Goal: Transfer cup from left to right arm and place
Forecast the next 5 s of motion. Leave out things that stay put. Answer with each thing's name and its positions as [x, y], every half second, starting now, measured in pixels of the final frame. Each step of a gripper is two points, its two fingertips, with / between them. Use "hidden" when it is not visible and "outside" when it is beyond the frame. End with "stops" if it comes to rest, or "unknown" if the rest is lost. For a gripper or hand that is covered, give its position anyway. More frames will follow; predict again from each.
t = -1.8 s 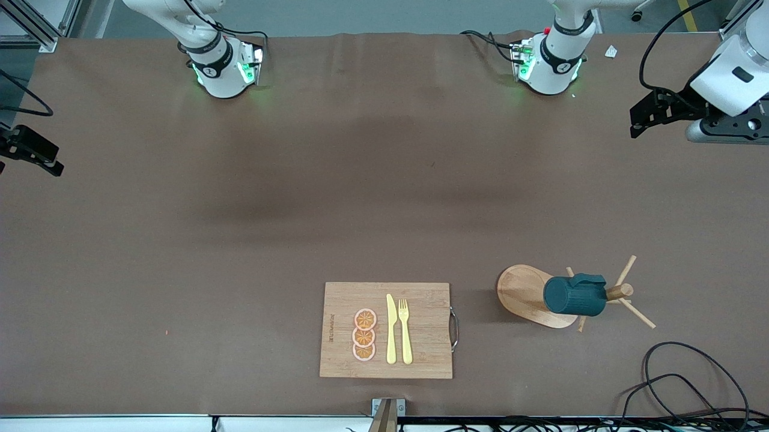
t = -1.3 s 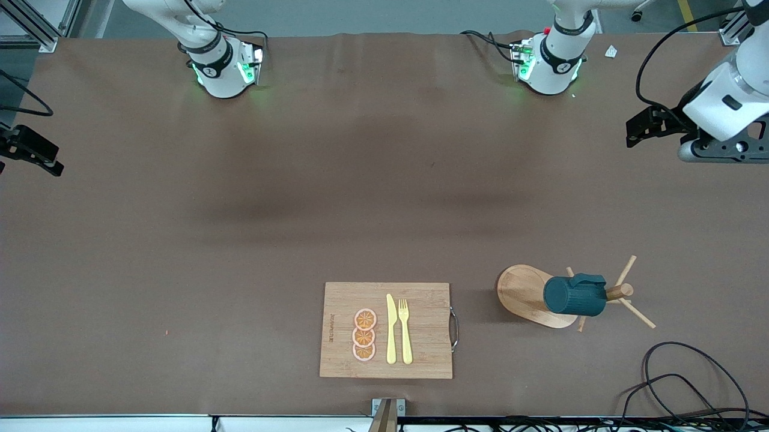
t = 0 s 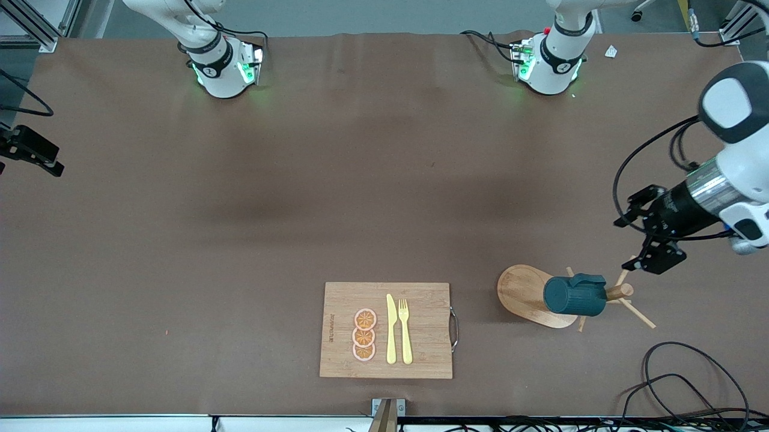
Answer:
dark teal cup: [574, 295] [574, 295] [574, 295] [574, 295] [574, 295] [573, 295] [573, 296] [572, 298] [565, 295] [546, 288] [496, 270]
robot's left gripper: [626, 268]/[617, 228] [616, 289]/[598, 251] [598, 298]/[582, 261] [593, 311]/[577, 274] [584, 313]/[569, 276] [581, 314]/[567, 278] [579, 316]/[566, 281] [578, 315]/[565, 283] [577, 318]/[564, 285] [552, 306]/[544, 272] [484, 281]/[495, 253]

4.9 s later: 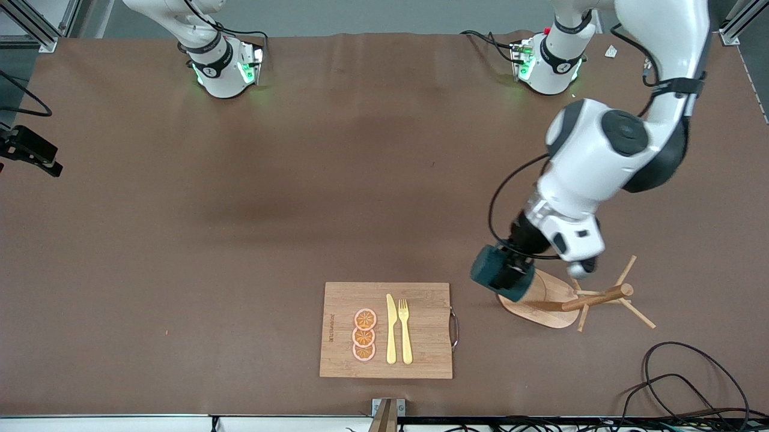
dark teal cup: [503, 271] [448, 260] [409, 247] [391, 236] [379, 226] stops
robot's left gripper: [496, 285]/[504, 256] [426, 260]/[451, 243] [385, 243]/[415, 235] [374, 241]/[403, 234] [366, 231]/[393, 225] [366, 232]/[393, 226] [357, 223]/[388, 218] [337, 182]/[367, 175] [342, 154]/[376, 140] [419, 189]/[461, 172] [499, 232]/[541, 213]

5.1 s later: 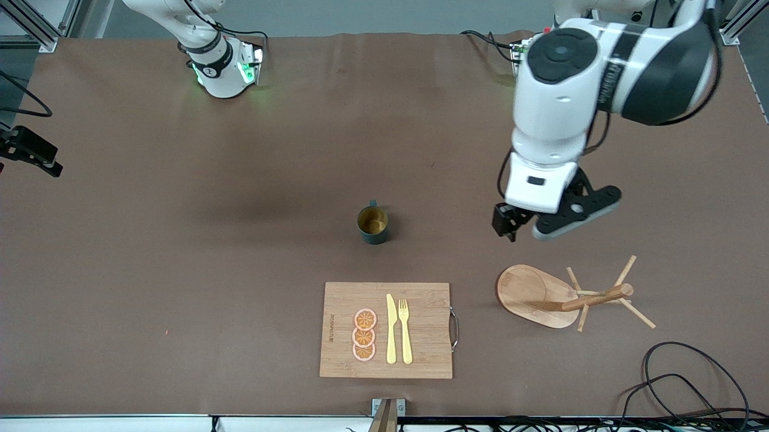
dark teal cup: [374, 224] [374, 224] [374, 224] [374, 224] [374, 224] [374, 224] hidden hidden [350, 247] [261, 270] [189, 284]
robot's left gripper: [512, 237]/[555, 217] [561, 246]/[606, 228] [607, 240]/[654, 223] [608, 224]/[655, 211] [633, 195]/[681, 187] [659, 160]/[711, 157] [649, 143]/[700, 140] [648, 144]/[699, 141] [629, 141]/[680, 141] stops
robot's right gripper: [2, 170]/[57, 172] [32, 178]/[82, 178] [135, 221]/[176, 221] [244, 224]/[279, 236] [325, 219]/[354, 239] [369, 221]/[393, 242] [377, 222]/[395, 236] [387, 227]/[388, 227] [371, 240]/[372, 240] [268, 264]/[270, 264] [187, 278]/[189, 278]

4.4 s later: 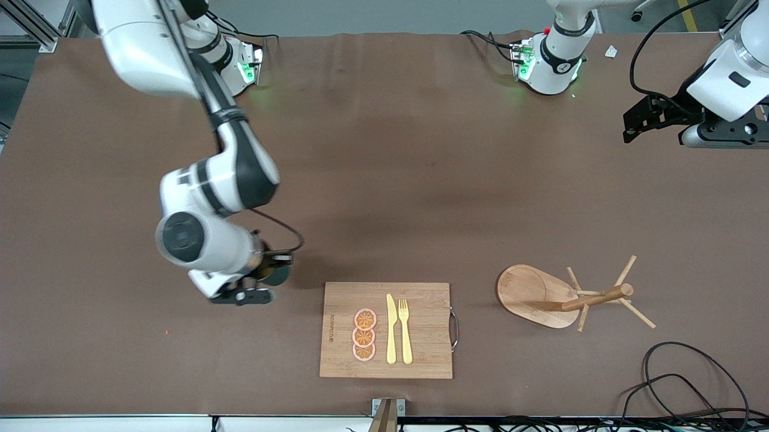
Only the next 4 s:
dark teal cup: [270, 269] [191, 283] [172, 288] [166, 289] stops
robot's right gripper: [280, 262]/[281, 262] [193, 277]/[195, 276] [166, 282]/[168, 281] [159, 285]/[173, 278] [116, 275]/[157, 268] [73, 229]/[121, 230] [18, 178]/[70, 183] [15, 152]/[67, 158] [14, 148]/[67, 153]

